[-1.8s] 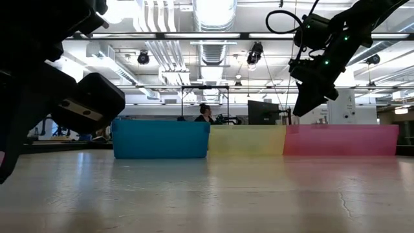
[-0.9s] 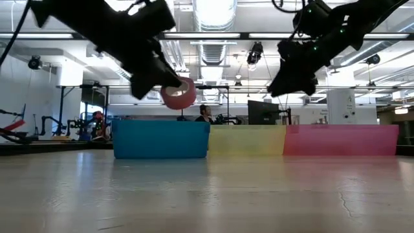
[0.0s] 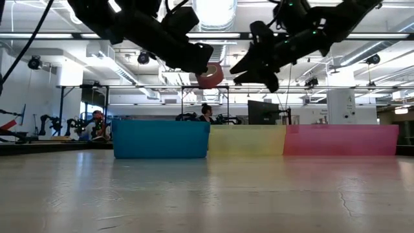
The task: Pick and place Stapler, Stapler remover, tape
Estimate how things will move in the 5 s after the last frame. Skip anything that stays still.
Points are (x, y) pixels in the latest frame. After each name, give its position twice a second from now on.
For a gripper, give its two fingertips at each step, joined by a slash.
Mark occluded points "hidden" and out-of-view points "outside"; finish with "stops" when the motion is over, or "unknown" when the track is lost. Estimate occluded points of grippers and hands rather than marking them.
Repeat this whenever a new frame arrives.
red tape roll: (210, 76) (201, 82) (208, 83) (209, 81) (213, 78) (214, 79) (217, 86) (238, 101) (280, 99) (310, 118) (314, 127)
robot's left gripper: (199, 68)/(202, 69) (192, 74)/(195, 75) (199, 72)/(202, 72) (199, 72)/(202, 73) (204, 70)/(207, 70) (204, 69)/(207, 70) (204, 73)/(208, 74) (203, 76)/(210, 78) (201, 80)/(208, 81) stops
robot's right gripper: (231, 73)/(234, 81) (211, 79)/(215, 86) (214, 72)/(217, 80) (216, 76)/(219, 83) (216, 77)/(220, 83) (217, 78)/(219, 82) (219, 83)/(221, 86) (236, 97)/(239, 100) (279, 94)/(283, 95) (309, 112)/(312, 114) (314, 130)/(316, 131)

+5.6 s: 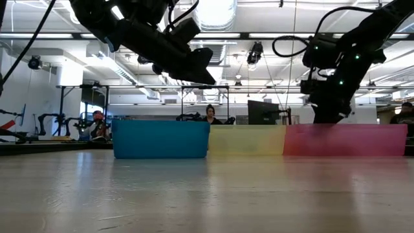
red tape roll: (318, 137) (330, 142) (343, 145) (356, 148) (364, 150) stops
robot's left gripper: (203, 80)/(210, 81) (203, 81)/(210, 82) (203, 81)/(210, 82) (203, 81)/(210, 81) (203, 82)/(210, 82) (203, 82)/(210, 82) (202, 82)/(210, 82) (198, 89)/(204, 90) (181, 43)/(186, 42) (142, 54)/(145, 51) (125, 53)/(126, 51)
robot's right gripper: (312, 137)/(315, 137) (327, 139)/(332, 136) (293, 119)/(298, 118) (300, 135)/(303, 132) (325, 146)/(327, 144) (284, 128)/(287, 127) (287, 133)/(290, 131) (285, 97)/(287, 97) (294, 60)/(296, 63) (301, 40)/(300, 48) (311, 47)/(309, 55)

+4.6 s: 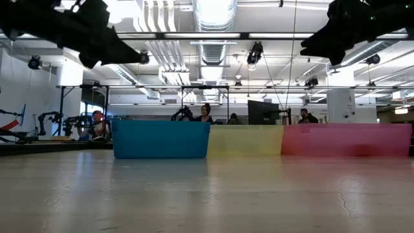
robot's left gripper: (138, 57)/(141, 54) (122, 54)/(123, 51) (113, 63)/(114, 61) (109, 61)/(110, 59) (109, 64)/(110, 63) (109, 65)/(110, 63) (108, 69)/(110, 67) (108, 75)/(109, 73) (107, 81)/(108, 79) stops
robot's right gripper: (301, 45)/(300, 52) (314, 49)/(312, 57) (321, 64)/(322, 71) (321, 82)/(324, 86) (315, 71)/(314, 76) (316, 75)/(312, 81) (312, 80)/(312, 85) (312, 92)/(313, 95) stops

